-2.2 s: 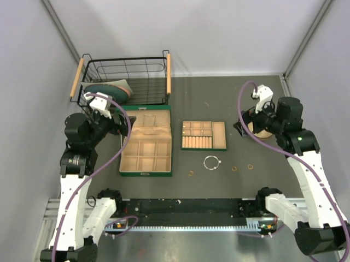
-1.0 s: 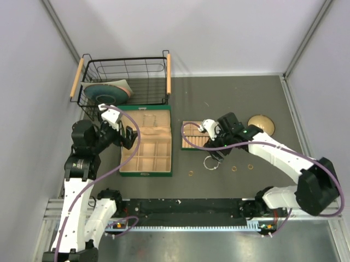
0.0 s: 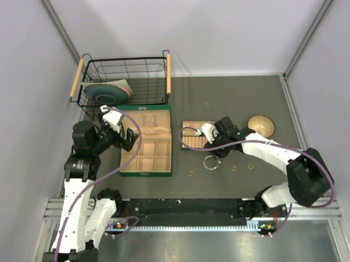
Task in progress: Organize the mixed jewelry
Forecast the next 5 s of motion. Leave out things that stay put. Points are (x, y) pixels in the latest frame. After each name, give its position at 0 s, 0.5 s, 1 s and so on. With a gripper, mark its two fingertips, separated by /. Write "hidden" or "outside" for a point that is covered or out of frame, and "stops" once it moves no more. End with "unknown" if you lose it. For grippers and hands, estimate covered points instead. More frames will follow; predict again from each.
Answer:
silver bracelet: (212, 163) (212, 163) (210, 160) (197, 152) (173, 144) (165, 144) (162, 145) (162, 147) (163, 148) (166, 148) (170, 147)
robot's left gripper: (121, 123)/(138, 134) (121, 123)/(138, 134) (120, 124)/(137, 135) (111, 122)/(130, 128) (103, 121)/(124, 124) (96, 122)/(117, 123) (85, 124)/(108, 122) stops
robot's right gripper: (215, 157)/(219, 150) (214, 161)/(218, 154) (215, 159)/(215, 159) (197, 136)/(197, 136) (173, 136)/(173, 136) (167, 137)/(167, 137) (164, 139)/(164, 139) (163, 139)/(163, 139) (165, 140)/(165, 140) (170, 141)/(170, 141) (173, 144)/(174, 139)

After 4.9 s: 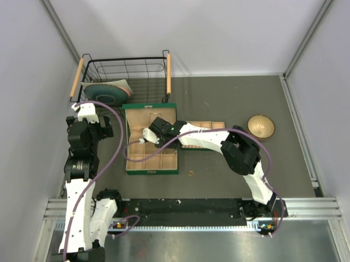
robot's left gripper: (84, 124)/(106, 121) (84, 124)/(107, 121) (106, 120)/(126, 126) (125, 125)/(141, 137) (116, 121)/(134, 128) (105, 120)/(125, 123) (103, 120)/(123, 122) (103, 120)/(123, 122) (102, 120)/(123, 122) (108, 120)/(127, 123) (132, 103)/(144, 113)
robot's right gripper: (173, 144)/(174, 140) (173, 142)/(174, 137) (187, 140)/(189, 135) (207, 157)/(209, 151) (194, 172)/(195, 166) (191, 176)/(192, 172) (188, 176)/(189, 173) (189, 175)/(190, 172) (188, 175)/(189, 172) (189, 170)/(189, 170) (188, 133)/(188, 133)

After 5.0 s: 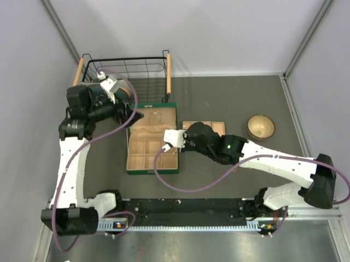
gold ring: hidden (184, 132) (182, 130) (181, 128) (181, 128) (181, 128) (181, 128) (181, 121) (176, 103) (179, 103) (181, 106)
robot's left gripper: (131, 104)/(143, 114) (153, 106)/(160, 120) (167, 113)/(173, 127) (175, 115)/(179, 127) (179, 121)/(181, 131) (181, 123)/(183, 130) (182, 128)/(182, 128) (181, 120)/(181, 120) (176, 98)/(176, 98) (177, 100)/(177, 100) (180, 103)/(180, 103)
robot's right gripper: (188, 134)/(188, 134) (183, 131)/(183, 131) (179, 130)/(179, 130) (180, 131)/(180, 131) (180, 131)/(180, 131) (180, 132)/(180, 132) (181, 132)/(181, 132) (182, 133)/(183, 128) (195, 104)/(201, 95) (197, 112)/(201, 105) (190, 114)/(192, 108)

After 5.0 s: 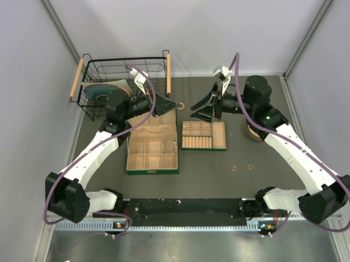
gold ring: (181, 106) (181, 106) (181, 105) (181, 106) (181, 106) (181, 106) (181, 106) (184, 104) (191, 99) hidden hidden
robot's left gripper: (180, 103)/(180, 103) (179, 103)/(179, 103) (179, 103)/(179, 103) (180, 103)/(180, 103) (180, 104)/(180, 104) (180, 104)/(180, 104) (180, 104)/(180, 104) (173, 101)/(175, 104) (156, 101)/(161, 105) (141, 102)/(148, 106) (130, 104)/(139, 106)
robot's right gripper: (189, 114)/(191, 108) (186, 111)/(189, 106) (185, 109)/(186, 105) (183, 109)/(185, 105) (183, 106)/(183, 104) (183, 106)/(183, 105) (183, 106)/(183, 105) (185, 104)/(186, 103) (198, 100)/(198, 99) (205, 110)/(205, 109) (208, 141)/(209, 140)

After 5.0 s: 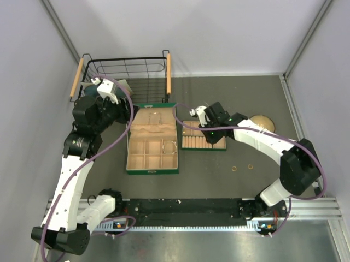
robot's left gripper: (130, 104)/(139, 106) (125, 105)/(135, 106) (124, 104)/(134, 106) (124, 105)/(134, 106) (125, 105)/(134, 107) (125, 106)/(134, 107) (125, 106)/(134, 107) (128, 107)/(138, 111) (141, 122)/(150, 130) (147, 129)/(154, 138) (147, 130)/(154, 139)
robot's right gripper: (208, 141)/(209, 140) (208, 142)/(209, 142) (212, 142)/(212, 142) (210, 141)/(210, 141) (209, 142)/(210, 142) (209, 142)/(209, 142) (205, 135)/(210, 133) (213, 123)/(221, 118) (228, 146)/(235, 138) (238, 160)/(243, 154) (250, 169)/(253, 163)

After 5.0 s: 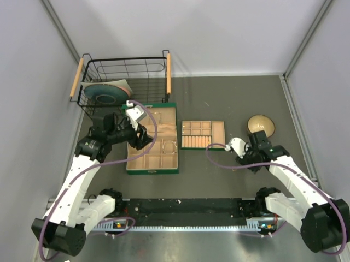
gold ring: hidden hidden hidden hidden hidden hidden (213, 138) (201, 144) (199, 145) stops
robot's left gripper: (147, 130)/(154, 139) (147, 130)/(154, 139) (147, 130)/(154, 139) (147, 130)/(154, 139) (147, 129)/(154, 138) (152, 128)/(158, 137) (174, 129)/(176, 139) (187, 128)/(187, 146) (196, 131)/(193, 150) (197, 134)/(195, 147) (198, 137)/(196, 147)
robot's right gripper: (249, 168)/(252, 163) (250, 172)/(252, 166) (249, 172)/(251, 167) (250, 170)/(250, 168) (248, 165)/(248, 165) (237, 152)/(237, 152) (213, 136)/(213, 136) (201, 143)/(201, 143) (196, 144)/(196, 144) stops

